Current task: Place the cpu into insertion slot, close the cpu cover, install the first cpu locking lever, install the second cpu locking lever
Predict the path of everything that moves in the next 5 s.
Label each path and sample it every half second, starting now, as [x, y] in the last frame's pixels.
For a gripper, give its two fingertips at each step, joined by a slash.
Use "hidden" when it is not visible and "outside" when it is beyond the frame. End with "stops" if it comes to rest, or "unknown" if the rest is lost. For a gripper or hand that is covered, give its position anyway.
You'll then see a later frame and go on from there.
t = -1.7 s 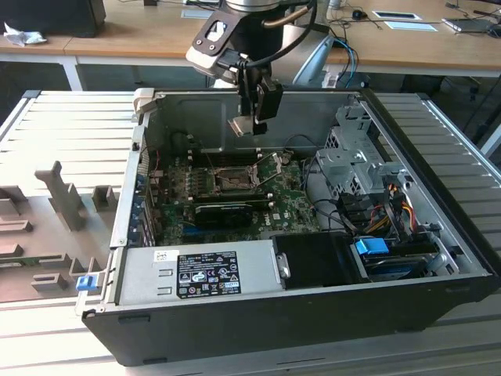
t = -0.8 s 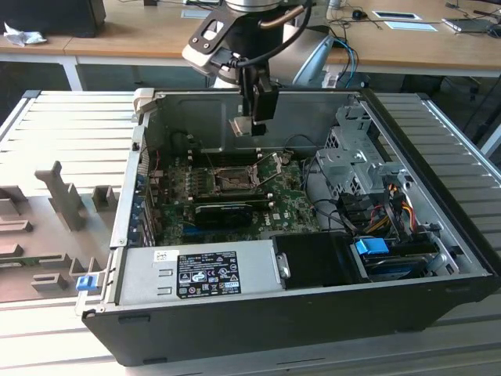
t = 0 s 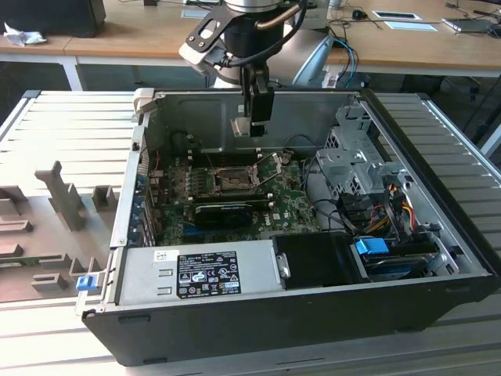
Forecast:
square silver CPU: [245, 127] [245, 129] [245, 134] [245, 136] [245, 137] [245, 138] [245, 139] [244, 140] [244, 141] stops
gripper: [258, 144]/[253, 126] [258, 147]/[253, 130] [258, 151]/[253, 134] [257, 153]/[253, 136] [257, 154]/[253, 137] [257, 155]/[253, 138] [257, 156]/[253, 139] stops

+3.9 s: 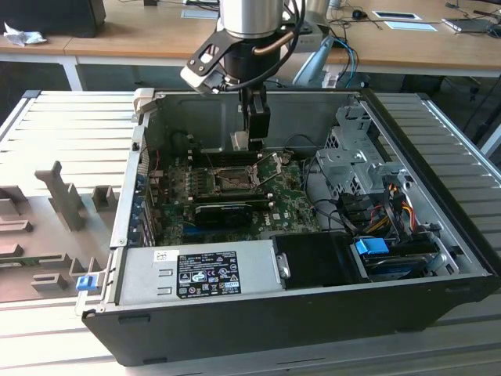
square silver CPU: [244, 140] [244, 142] [244, 143] [244, 145] [244, 147] [244, 148] [244, 149] [243, 150] [243, 152] stops
gripper: [257, 158]/[252, 140] [257, 159]/[252, 141] [257, 160]/[252, 142] [257, 161]/[252, 144] [257, 164]/[252, 147] [256, 165]/[252, 148] [256, 166]/[252, 148] [256, 167]/[252, 149] [256, 168]/[252, 151] stops

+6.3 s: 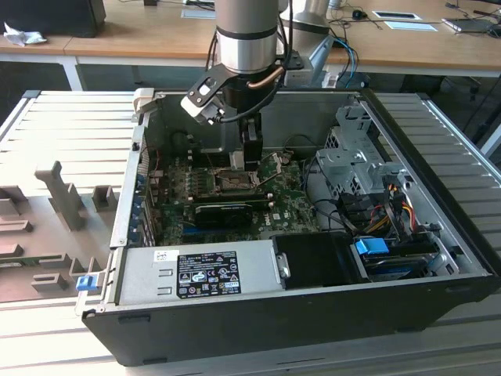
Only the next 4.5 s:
square silver CPU: [242, 161] [241, 163] [239, 165] [238, 167] [236, 168] [234, 169] [233, 171] [231, 171] stops
gripper: [254, 178]/[251, 160] [252, 181]/[249, 163] [249, 183]/[246, 165] [247, 183]/[244, 166] [245, 185]/[242, 168] [244, 186]/[241, 169] [243, 187]/[240, 170] [241, 187]/[239, 170] stops

